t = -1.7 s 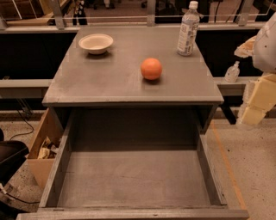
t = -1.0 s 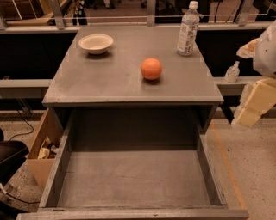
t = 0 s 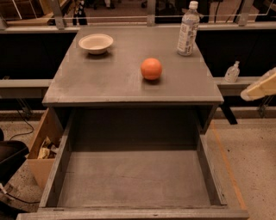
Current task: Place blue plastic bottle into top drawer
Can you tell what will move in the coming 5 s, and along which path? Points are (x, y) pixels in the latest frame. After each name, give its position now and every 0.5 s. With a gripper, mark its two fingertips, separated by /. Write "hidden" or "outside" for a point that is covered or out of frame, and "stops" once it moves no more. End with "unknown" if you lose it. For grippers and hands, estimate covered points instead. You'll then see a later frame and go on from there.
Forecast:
robot gripper: (243, 96)/(274, 49) (238, 79)/(274, 40) (233, 63)/(274, 31) (227, 62)/(270, 30) (207, 59)/(250, 27) (193, 51)/(234, 23) (184, 46)/(225, 19) (178, 41)/(218, 16) (173, 36)/(212, 15) (172, 33)/(210, 15) (174, 32)/(212, 16)

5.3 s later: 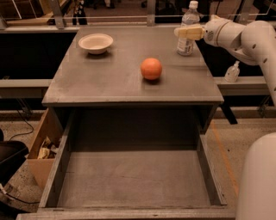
clear plastic water bottle: (188, 31) (188, 31) (188, 31) (187, 30) (187, 30) (185, 30) (183, 28) (186, 15) (189, 3) (200, 1) (215, 0)
robot gripper: (176, 32)/(213, 16) (175, 31)/(211, 16) (173, 32)/(209, 18) (175, 29)/(196, 20) (176, 27)/(188, 21) (176, 27)/(186, 21) (174, 26)/(184, 20) (176, 14)/(187, 9) (179, 1)/(191, 0) (189, 0)/(200, 0) (201, 0)/(213, 0)

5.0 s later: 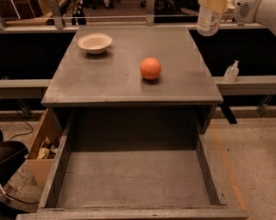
clear plastic water bottle: (215, 0) (230, 18) (240, 38) (237, 42) (225, 61) (207, 88) (190, 115) (175, 124) (160, 132) (147, 139) (138, 142)
robot gripper: (201, 0)/(213, 0) (216, 16)/(229, 6) (226, 37)/(241, 24) (224, 41)/(238, 28) (212, 62)/(225, 48) (195, 92)/(207, 75) (179, 121)/(189, 102) (164, 129)/(173, 111) (149, 138)/(157, 120) (136, 145)/(143, 127) (128, 147)/(133, 131)

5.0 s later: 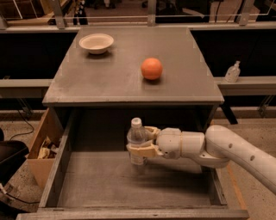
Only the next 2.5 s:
clear plastic water bottle: (138, 142) (131, 144) (126, 144) (123, 144) stops
robot gripper: (128, 147)/(133, 131) (122, 148)/(127, 131) (117, 147)/(122, 131) (114, 147)/(118, 130) stops

